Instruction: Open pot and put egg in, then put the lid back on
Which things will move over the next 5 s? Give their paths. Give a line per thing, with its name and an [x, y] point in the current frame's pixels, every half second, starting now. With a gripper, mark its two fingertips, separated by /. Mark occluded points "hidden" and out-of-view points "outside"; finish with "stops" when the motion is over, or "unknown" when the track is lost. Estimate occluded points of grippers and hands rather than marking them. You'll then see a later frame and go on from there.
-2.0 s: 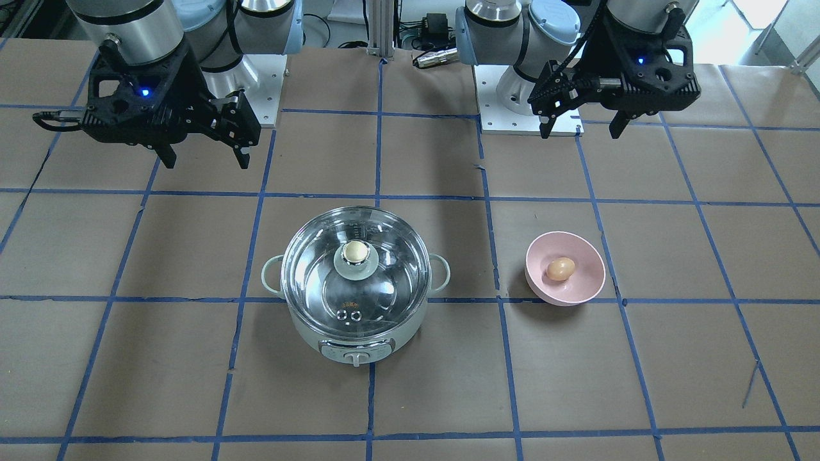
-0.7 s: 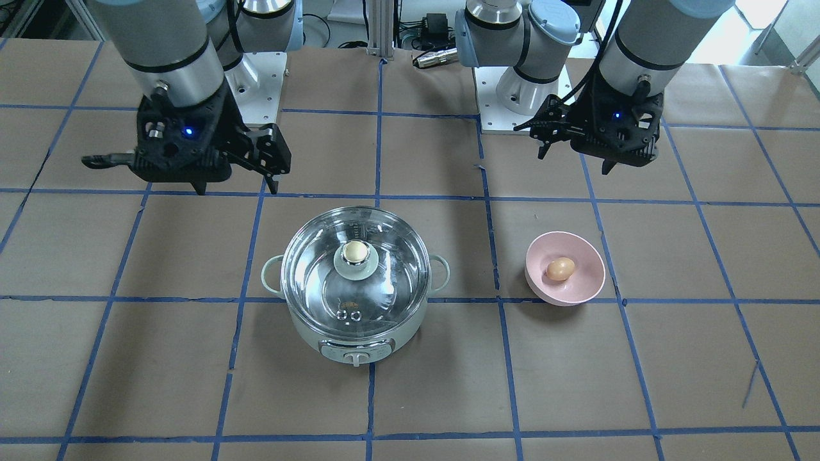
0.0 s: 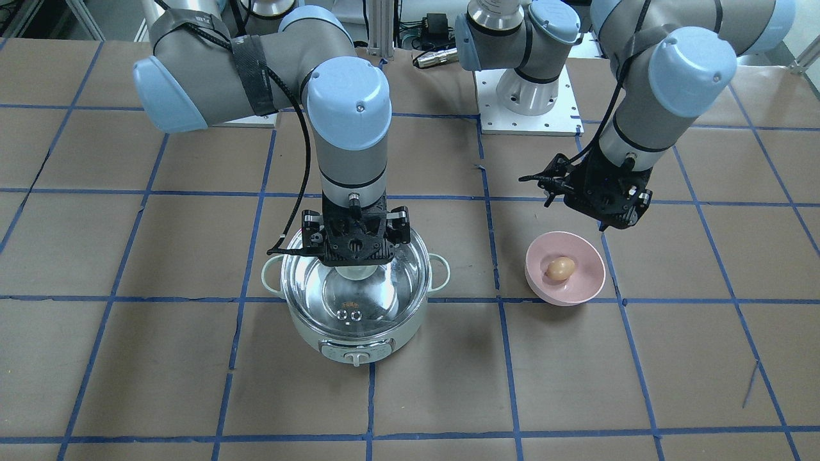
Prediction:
glass pot lid: [356, 270] [356, 270] [355, 269] [332, 254] [304, 235] [221, 187] [207, 181] [195, 176] [184, 172] stops
robot's left gripper: [598, 225]/[548, 203] [600, 254]/[558, 225] [596, 277]/[559, 245] [587, 276]/[553, 242] [584, 275]/[552, 242] [578, 281]/[548, 246] [574, 290]/[545, 255] stops
robot's right gripper: [384, 256]/[328, 257] [385, 260]/[332, 262] [377, 263]/[338, 264] [370, 263]/[340, 264] [314, 217]/[280, 216] [204, 160]/[167, 159] [190, 156]/[153, 157] [195, 156]/[158, 157] [192, 156]/[156, 157] stops

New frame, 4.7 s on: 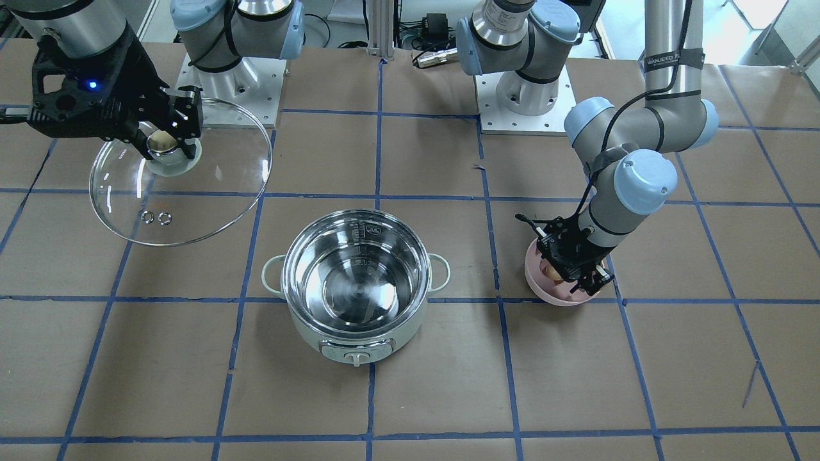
brown egg: [560, 269] [560, 270] [561, 271] [563, 271] [565, 271] [569, 271] [577, 267] [520, 267] [446, 268] [415, 271] [383, 273]
robot's left gripper: [570, 288]/[545, 258] [572, 286]/[548, 259] [570, 283]/[552, 261] [567, 281]/[553, 264] [570, 281]/[555, 265] [582, 278]/[564, 262] [592, 273]/[570, 257] [547, 269]/[521, 259] [447, 266]/[420, 260] [399, 263]/[372, 261] [384, 271]/[358, 268]

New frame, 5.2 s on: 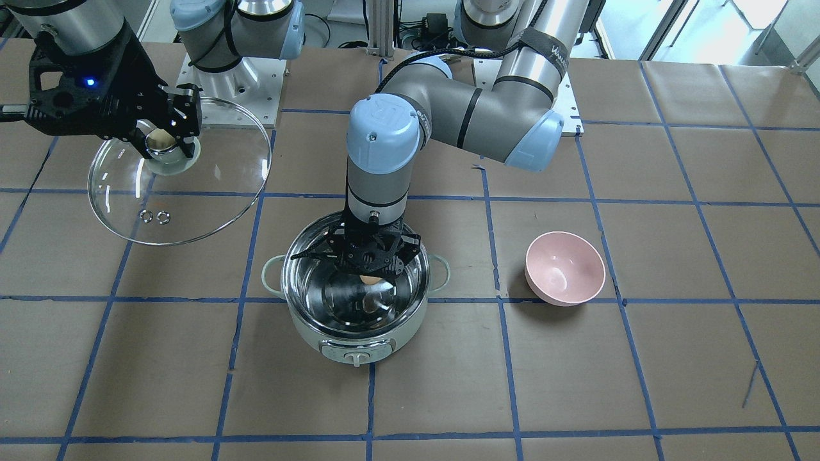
glass pot lid: [179, 170] [182, 173] [208, 189] [287, 232] [357, 272] stops
brown egg: [373, 274] [376, 282] [378, 285] [380, 281] [382, 276] [387, 273] [393, 269] stops
robot's left gripper: [384, 271]/[358, 268] [434, 265]/[380, 259] [535, 206]/[475, 202] [599, 118]/[534, 112] [613, 108]/[547, 101] [617, 107]/[552, 101] [615, 107]/[550, 102] [613, 107]/[548, 103] stops
robot's right gripper: [189, 155]/[152, 156] [189, 155]/[152, 156] [212, 174]/[174, 175] [345, 242]/[312, 246] [372, 259]/[341, 264] stops

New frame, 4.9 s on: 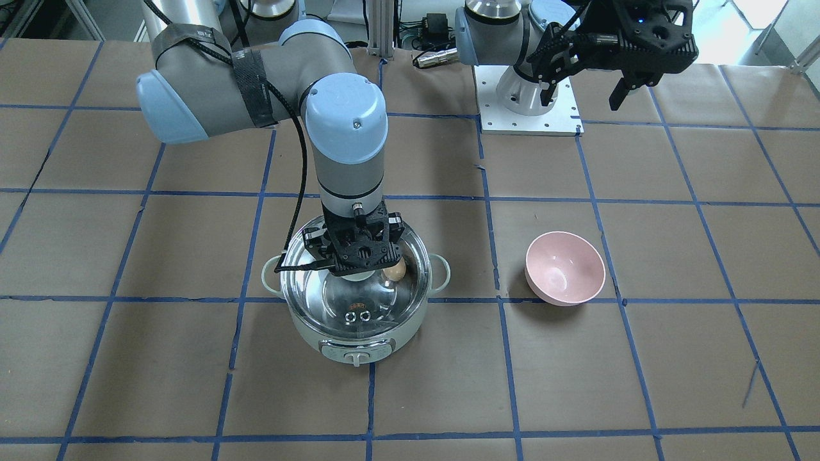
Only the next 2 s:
robot's left gripper: [609, 106]/[545, 102] [601, 103]/[542, 100] [595, 106]/[537, 105] [583, 128]/[522, 126] [580, 148]/[519, 145]
robot's right gripper: [369, 262]/[340, 267] [373, 259]/[325, 267] [360, 231]/[299, 239] [259, 176]/[189, 177] [235, 169]/[165, 167]

